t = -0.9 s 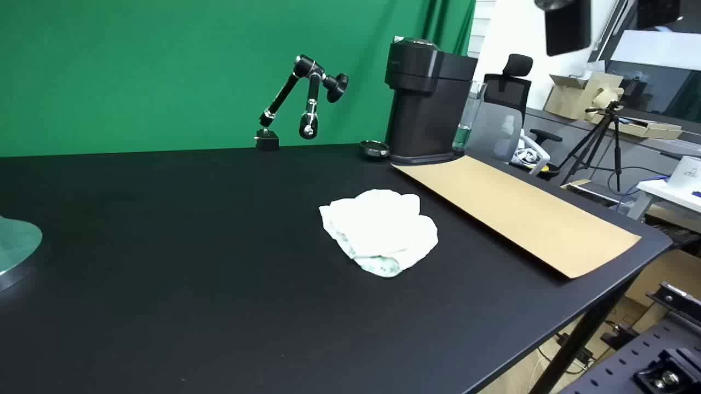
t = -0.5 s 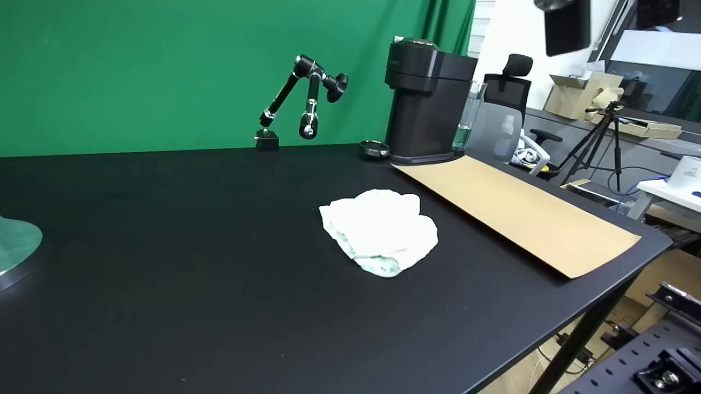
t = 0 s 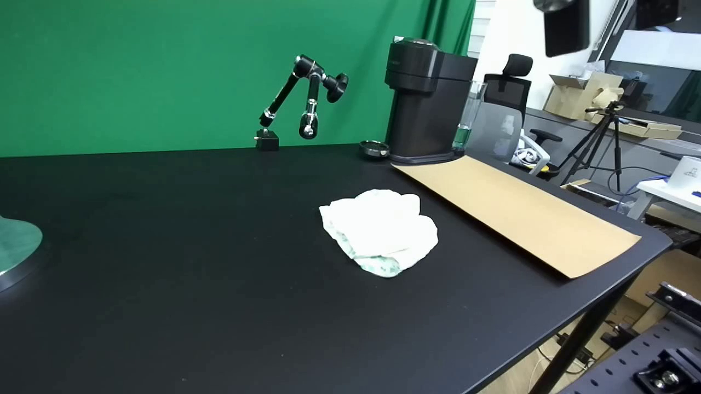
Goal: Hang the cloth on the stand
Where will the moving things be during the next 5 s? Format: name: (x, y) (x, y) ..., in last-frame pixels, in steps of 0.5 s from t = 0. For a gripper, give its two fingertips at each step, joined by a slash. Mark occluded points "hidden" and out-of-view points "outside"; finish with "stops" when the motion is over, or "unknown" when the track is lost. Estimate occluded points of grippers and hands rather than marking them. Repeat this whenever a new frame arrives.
white cloth: (380, 231) (380, 231) (380, 231) (380, 231) (380, 231) (380, 231) (380, 231) (380, 231) (381, 229) (382, 227) (387, 207)
robot gripper: (567, 53)/(657, 24) (495, 77)/(564, 53) (432, 84)/(482, 71) (409, 95)/(452, 88) (424, 121)/(464, 114) (411, 151)/(450, 143) (397, 180)/(435, 172) (387, 202)/(422, 195) (391, 195)/(412, 192) (395, 189)/(402, 190) (390, 132)/(395, 132)

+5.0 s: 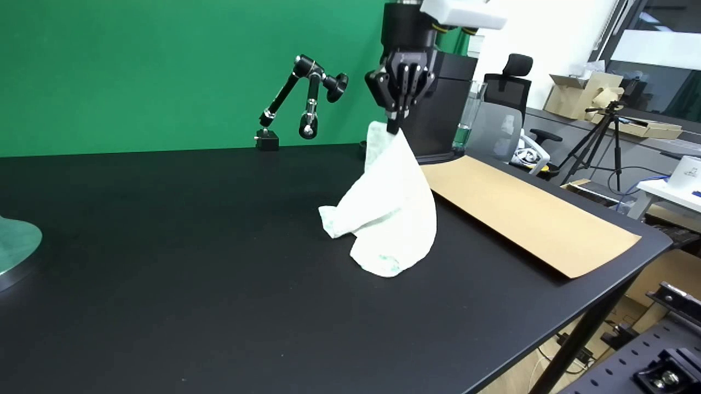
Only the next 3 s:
white cloth: (387, 207) (359, 129) (323, 80) (308, 92) (291, 118) (275, 145) (261, 169)
robot gripper: (390, 132)/(395, 132) (363, 40)/(369, 39) outside outside outside outside (214, 12)/(238, 11)

